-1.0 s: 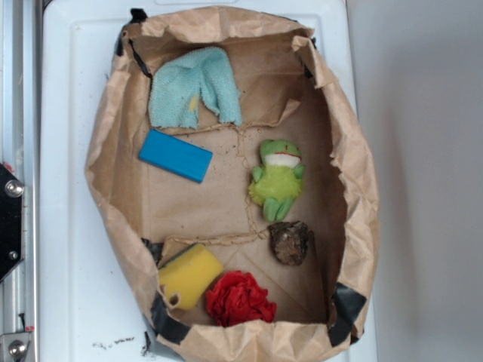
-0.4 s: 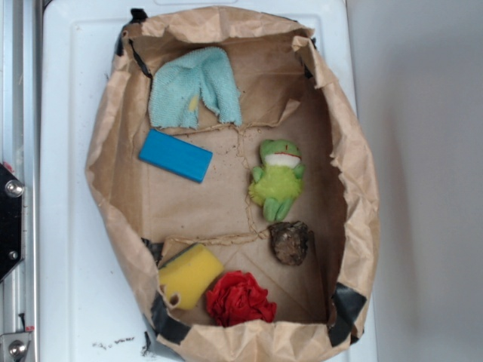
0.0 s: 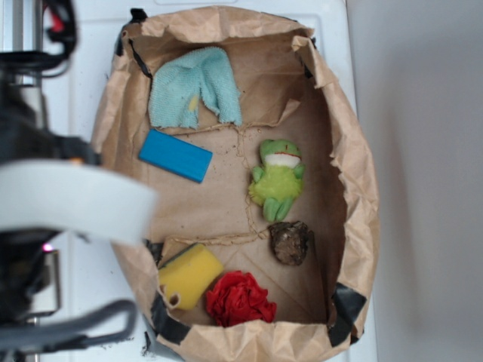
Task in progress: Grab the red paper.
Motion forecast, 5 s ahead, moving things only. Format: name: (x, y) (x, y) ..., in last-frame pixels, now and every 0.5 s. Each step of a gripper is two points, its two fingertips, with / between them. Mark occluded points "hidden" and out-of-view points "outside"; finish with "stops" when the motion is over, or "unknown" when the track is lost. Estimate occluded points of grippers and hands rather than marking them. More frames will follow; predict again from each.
black robot gripper: outside outside (200, 177)/(200, 253) (247, 139)/(241, 213) (181, 155)/(181, 222) (181, 155)/(181, 222) (211, 166)/(208, 234) (258, 169)/(239, 236) (283, 147)/(245, 207) (252, 169)/(217, 223) (243, 215)/(208, 265)

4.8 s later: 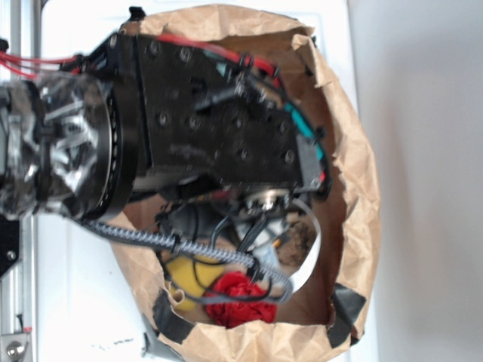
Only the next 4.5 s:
crumpled red paper: (241, 300) (239, 309) (242, 313) (247, 312) (250, 308) (264, 282) (286, 232) (291, 171) (245, 151) (222, 154)
yellow sponge: (189, 276) (189, 276) (194, 278) (197, 279) (198, 279) stops
brown rock: (289, 242) hidden hidden hidden hidden hidden hidden (280, 237) stops
black robot gripper: (238, 196)/(204, 249) (250, 243)/(213, 290) (264, 263)/(223, 305) (266, 274)/(231, 307) (262, 280)/(235, 303) (275, 256)/(249, 280) (296, 209)/(270, 235) (300, 153)/(276, 182) (245, 131)/(233, 166) (220, 134)/(211, 170)

